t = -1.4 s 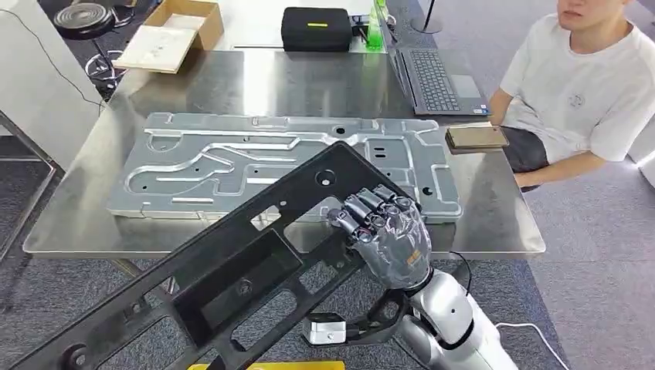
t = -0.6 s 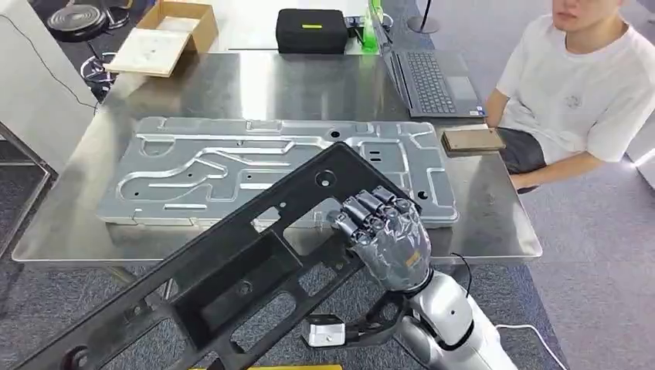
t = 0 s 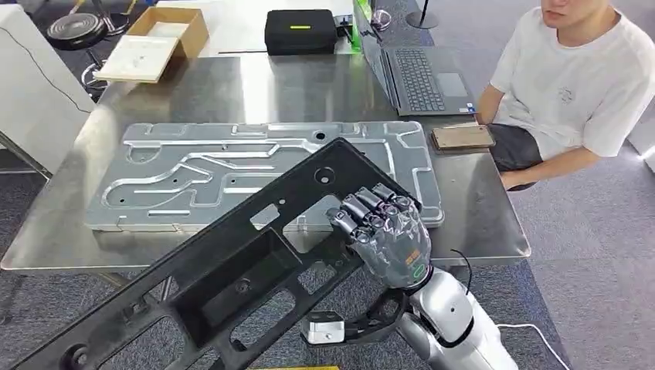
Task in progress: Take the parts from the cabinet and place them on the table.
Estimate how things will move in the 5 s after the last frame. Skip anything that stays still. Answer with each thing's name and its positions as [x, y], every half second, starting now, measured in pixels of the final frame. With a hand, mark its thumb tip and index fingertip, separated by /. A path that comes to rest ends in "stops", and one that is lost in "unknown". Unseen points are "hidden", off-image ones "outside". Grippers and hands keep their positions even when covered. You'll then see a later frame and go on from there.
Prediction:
black plastic panel with cutouts: [227, 286] [227, 286] [227, 285] [227, 285] [226, 284] [226, 283] [225, 281] [242, 216] [258, 163] [262, 158] [305, 155]
five-fingered robot hand: [345, 242]/[331, 213] [345, 242]/[331, 213] [345, 242]/[331, 213] [345, 242]/[331, 212] [345, 241]/[331, 212] [345, 241]/[331, 212] [345, 240]/[332, 210] [365, 199]/[358, 174] [381, 166]/[379, 145] [382, 165]/[380, 143] [403, 164]/[402, 138]

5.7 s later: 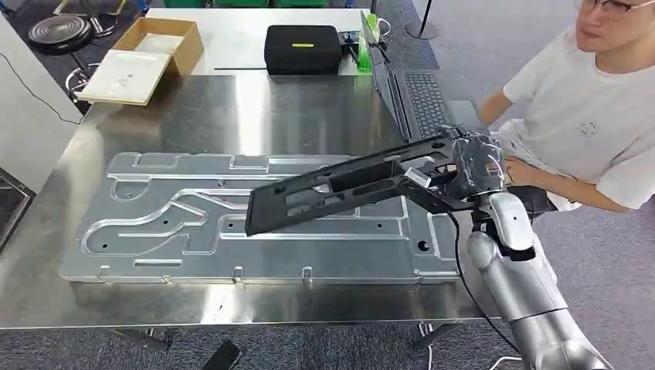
black plastic panel with cutouts: [358, 184] [362, 204] [374, 152] [384, 127] [373, 138] [367, 128] [355, 137] [323, 171] [312, 191] [319, 192] [327, 194]
five-fingered robot hand: [432, 174]/[435, 138] [437, 169]/[449, 113] [439, 164]/[451, 135] [443, 153]/[450, 129] [431, 139]/[438, 113] [424, 122]/[430, 95] [430, 113]/[425, 84] [438, 105]/[422, 77] [419, 129]/[405, 84] [383, 172]/[376, 100] [347, 216]/[346, 116]
human hand on the left: outside outside outside [470, 114]/[454, 112] [428, 130]/[409, 129] [439, 130]/[416, 131] [429, 127]/[407, 127] [404, 135]/[384, 134] outside outside outside
human hand on the right: [506, 158]/[494, 166] [505, 157]/[492, 165] [501, 157]/[489, 165] [503, 157]/[490, 166] [499, 161]/[488, 169] [492, 162]/[483, 171] [491, 163]/[484, 172] [489, 164]/[482, 173] outside outside outside

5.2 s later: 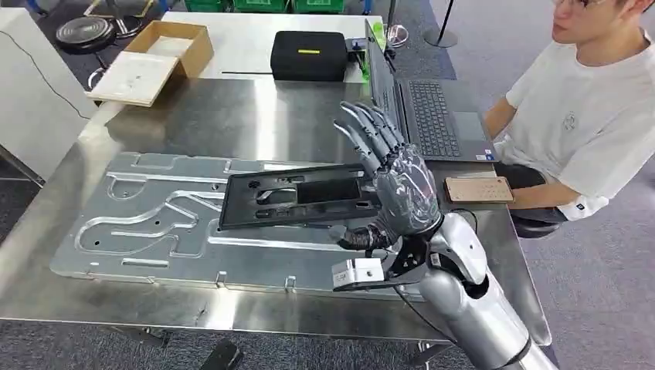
black plastic panel with cutouts: [330, 194] [367, 198] [400, 205] [437, 222] [482, 244] [518, 270] [556, 300] [592, 331] [599, 346] hidden hidden
five-fingered robot hand: [333, 233]/[335, 123] [329, 234]/[331, 123] [326, 233]/[329, 120] [321, 229]/[321, 117] [311, 230]/[308, 121] [310, 232]/[302, 123] [308, 233]/[299, 124] [303, 231]/[297, 124] [302, 230]/[297, 123] [302, 233]/[295, 126] [302, 240]/[296, 135]

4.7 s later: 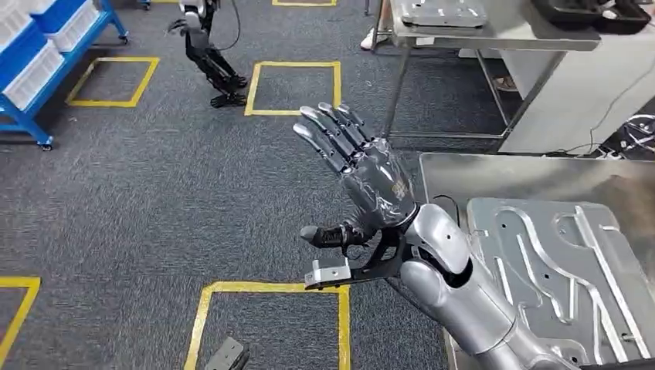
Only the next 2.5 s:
five-fingered robot hand: [301, 234]/[294, 127] [303, 243]/[298, 140] [303, 249]/[297, 144] [313, 259]/[304, 153] [317, 254]/[311, 153] [318, 250]/[313, 155]

